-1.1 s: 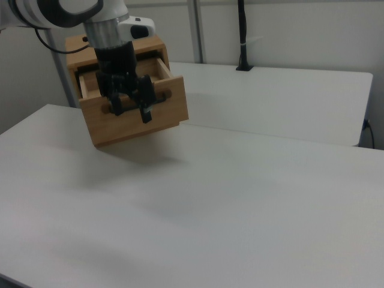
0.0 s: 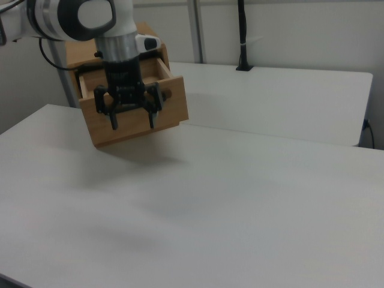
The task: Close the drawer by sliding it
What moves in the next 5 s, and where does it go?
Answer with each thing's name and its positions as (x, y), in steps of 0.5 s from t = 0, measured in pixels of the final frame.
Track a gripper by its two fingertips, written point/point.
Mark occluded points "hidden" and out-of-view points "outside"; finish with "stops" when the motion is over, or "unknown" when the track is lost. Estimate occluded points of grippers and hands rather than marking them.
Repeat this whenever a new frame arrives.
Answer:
wooden drawer with dark handle: (132, 101) (132, 101) (132, 101) (130, 97) (127, 91) (124, 86) (123, 83) (122, 80) stops
gripper: (152, 127)/(118, 129) (136, 124)/(126, 126) (145, 123)/(145, 123) (144, 116)/(144, 116) (134, 105)/(134, 105) (132, 102)/(131, 102) (128, 100)/(128, 100) (125, 96)/(125, 96) (124, 95)/(124, 95) (133, 103)/(123, 104) (135, 118)/(107, 115)

